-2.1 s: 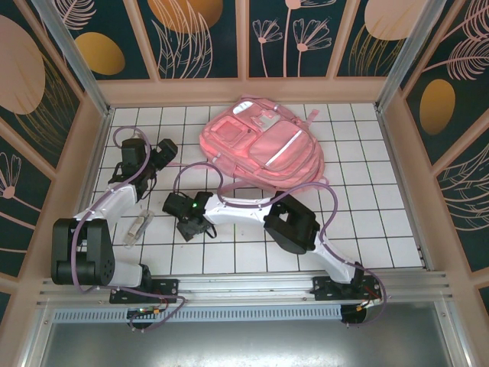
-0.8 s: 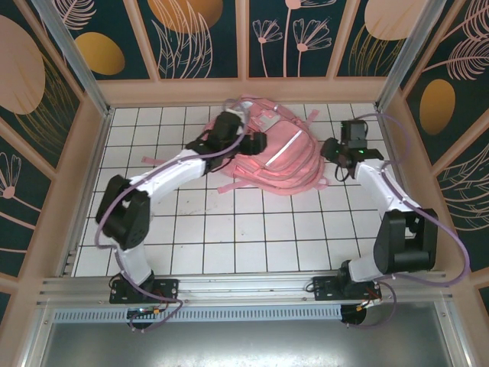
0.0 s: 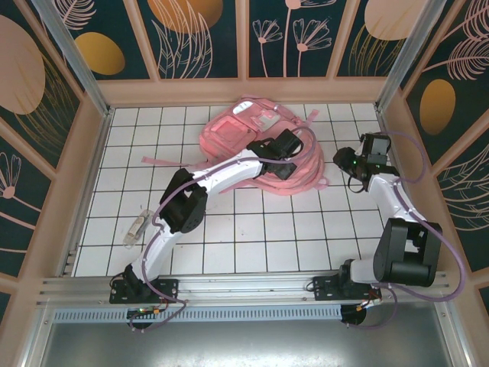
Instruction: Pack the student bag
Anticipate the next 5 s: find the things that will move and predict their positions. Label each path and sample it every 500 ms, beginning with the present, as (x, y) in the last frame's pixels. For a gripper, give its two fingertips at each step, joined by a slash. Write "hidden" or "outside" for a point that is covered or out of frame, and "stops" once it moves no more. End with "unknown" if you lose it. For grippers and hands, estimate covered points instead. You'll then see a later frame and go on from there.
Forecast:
small grey calculator: hidden hidden hidden hidden hidden (278, 139) (276, 143) (275, 149) hidden hidden hidden
robot's left gripper: (274, 158)/(286, 168) (279, 155)/(281, 157) (266, 147)/(268, 147) (269, 144)/(271, 145) (270, 143)/(272, 143) (265, 139)/(267, 139) (267, 139)/(269, 140) (268, 139)/(269, 139) (260, 139)/(270, 139) (191, 150)/(217, 143) (130, 201)/(151, 182)
robot's right gripper: (338, 157)/(346, 162) (335, 157)/(341, 162) (301, 149)/(306, 152) (288, 140)/(293, 143) (276, 132)/(280, 136) (270, 129)/(280, 141) (276, 132)/(291, 143) (274, 140)/(278, 143) (286, 136)/(298, 140) (305, 136)/(326, 146) (291, 147)/(311, 156)

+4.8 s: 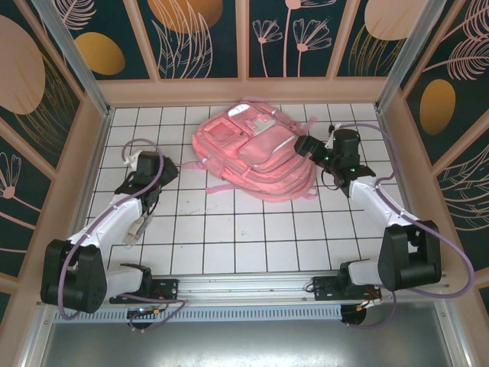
clear plastic stationery case: (138, 229) (142, 229) (153, 228) (170, 228) (186, 228) (189, 228) (188, 227) (186, 230) (201, 237) (217, 245) (224, 248)
robot's left gripper: (144, 181)/(167, 166) (128, 217)/(144, 196) (153, 220)/(165, 198) (175, 209)/(190, 188) (174, 182)/(185, 161) (151, 172)/(163, 151) (140, 166)/(152, 145) stops
robot's right gripper: (299, 142)/(320, 152) (282, 151)/(303, 159) (278, 147)/(299, 155) (264, 152)/(287, 158) (226, 177)/(249, 169) (195, 225)/(214, 211) (181, 223)/(202, 215) (164, 222)/(186, 207) (183, 229)/(203, 211) (208, 238)/(229, 222) (215, 250)/(237, 235)

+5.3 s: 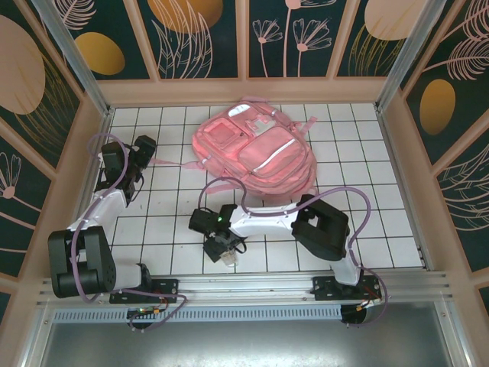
clear plastic stationery case: (224, 248) (226, 238) (242, 188) (302, 166) (336, 165) (335, 165) (317, 162) (287, 157) (273, 152) hidden hidden
robot's left gripper: (139, 163)/(149, 142) (140, 162)/(150, 141) (153, 151)/(168, 134) (226, 133)/(247, 134) (273, 150)/(290, 163) (279, 163)/(281, 164) (274, 146)/(274, 146) (268, 145)/(269, 145) (265, 140)/(266, 140) (260, 138)/(277, 141) (198, 147)/(220, 139)
robot's right gripper: (218, 253)/(236, 239) (219, 246)/(229, 238) (229, 174)/(240, 172) (304, 141)/(313, 145) (335, 160)/(343, 167) (334, 158)/(342, 165) (315, 156)/(322, 163) (281, 150)/(285, 157) (270, 143)/(278, 159) (278, 152)/(287, 162) (247, 171)/(259, 177)

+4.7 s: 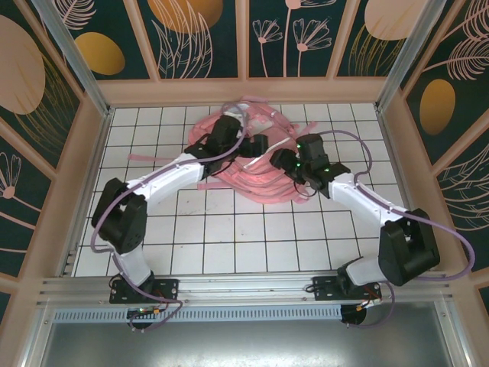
pink backpack: (251, 151) (251, 151) (251, 148) (258, 148) (265, 148) (264, 147) (262, 147) (261, 146) (261, 145) (261, 143) (270, 142)
robot's left gripper: (242, 139)/(264, 140) (197, 158)/(217, 150) (218, 161)/(219, 160) (239, 171)/(239, 171) (242, 173)/(242, 173) (240, 171)/(240, 171) (239, 170)/(239, 170) (239, 169)/(239, 168) (237, 167)/(237, 167) (231, 162)/(231, 162) (217, 145)/(218, 144)
robot's right gripper: (274, 159)/(287, 168) (240, 175)/(250, 180) (234, 173)/(243, 177) (247, 173)/(257, 177) (264, 172)/(280, 180) (263, 171)/(275, 177) (267, 174)/(278, 176) (269, 173)/(280, 174) (259, 174)/(270, 174) (268, 170)/(268, 170) (277, 174)/(277, 174)

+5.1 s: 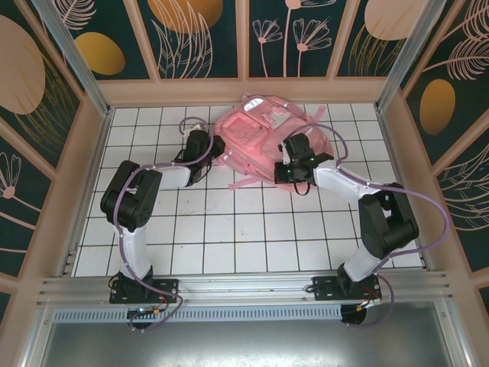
pink backpack: (273, 142) (267, 145) (263, 147) (261, 149) (263, 149) (264, 150) (265, 151) (265, 151) (266, 151) (261, 151) (259, 150)
robot's left gripper: (216, 143)/(220, 140) (207, 160)/(221, 146) (232, 164)/(236, 157) (235, 158)/(235, 158) (239, 159)/(239, 158) (246, 162)/(246, 162) (246, 165)/(246, 164) (244, 165)/(245, 165) (246, 162)/(246, 162) (241, 159)/(241, 159) (237, 156)/(238, 156)
robot's right gripper: (279, 175)/(279, 175) (251, 171)/(251, 171) (244, 174)/(244, 174) (265, 185)/(265, 185) (254, 175)/(259, 176) (249, 172)/(259, 176) (253, 176)/(260, 178) (257, 177)/(257, 177) (267, 178)/(267, 179) (279, 185)/(280, 185) (269, 177)/(277, 180)

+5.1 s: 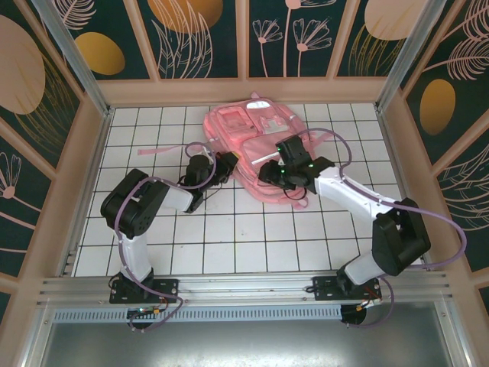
pink backpack: (259, 150) (260, 150) (258, 151) (255, 151) (259, 152) (253, 154) (255, 152) (264, 152) (263, 152) (245, 139) (245, 144)
robot's left gripper: (238, 157)/(238, 156) (240, 159)/(240, 159) (237, 161)/(237, 160) (227, 160)/(228, 159) (221, 146)/(225, 140) (198, 145)/(208, 134) (203, 175)/(212, 163) (219, 168)/(220, 168) (217, 167)/(217, 166) (214, 159)/(215, 158) (197, 151)/(207, 135)
robot's right gripper: (263, 176)/(272, 179) (256, 181)/(262, 182) (258, 181)/(258, 181) (278, 181)/(278, 181) (248, 182)/(249, 182) (220, 170)/(220, 170) (222, 169)/(223, 169) (240, 182)/(240, 182) (278, 188)/(278, 188) (279, 150)/(279, 150) (258, 157)/(258, 157)

